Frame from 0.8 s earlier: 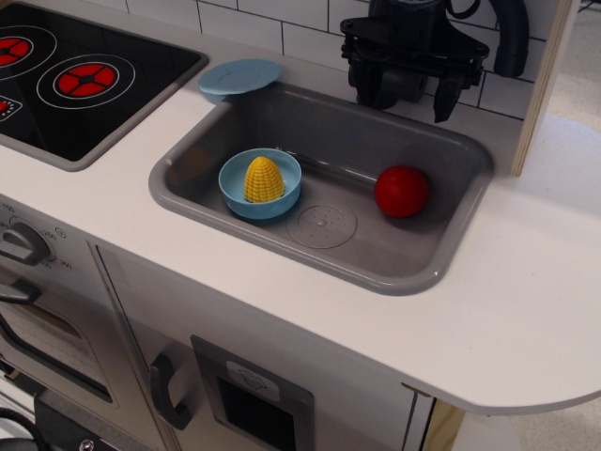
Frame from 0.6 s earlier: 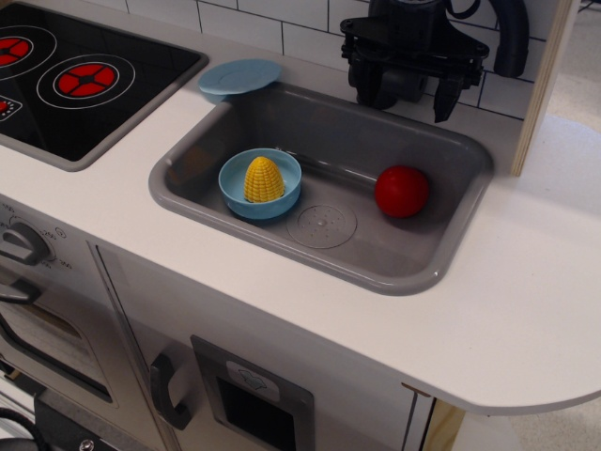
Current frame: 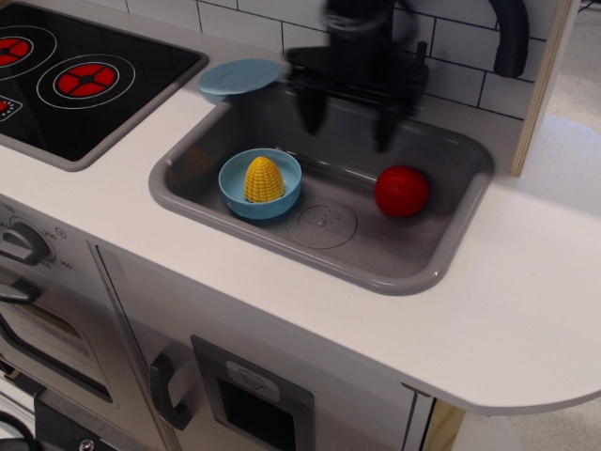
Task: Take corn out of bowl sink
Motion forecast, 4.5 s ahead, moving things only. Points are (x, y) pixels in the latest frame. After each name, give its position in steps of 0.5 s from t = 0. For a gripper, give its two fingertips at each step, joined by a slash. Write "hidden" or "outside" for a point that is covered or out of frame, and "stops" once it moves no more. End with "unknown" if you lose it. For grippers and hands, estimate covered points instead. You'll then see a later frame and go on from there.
yellow toy corn: (264, 181) (264, 181) (263, 181) (262, 181) (260, 180) (250, 182) (241, 161) (266, 136) (319, 164) (372, 216)
black robot gripper: (312, 133)/(381, 151) (232, 138)/(302, 143) (225, 156)/(293, 160) (217, 173)/(284, 176) (213, 186)/(280, 187) (219, 183)/(269, 184) (217, 157)/(260, 157) (240, 135)/(284, 133) (294, 163)/(340, 162) (348, 212)/(395, 214)

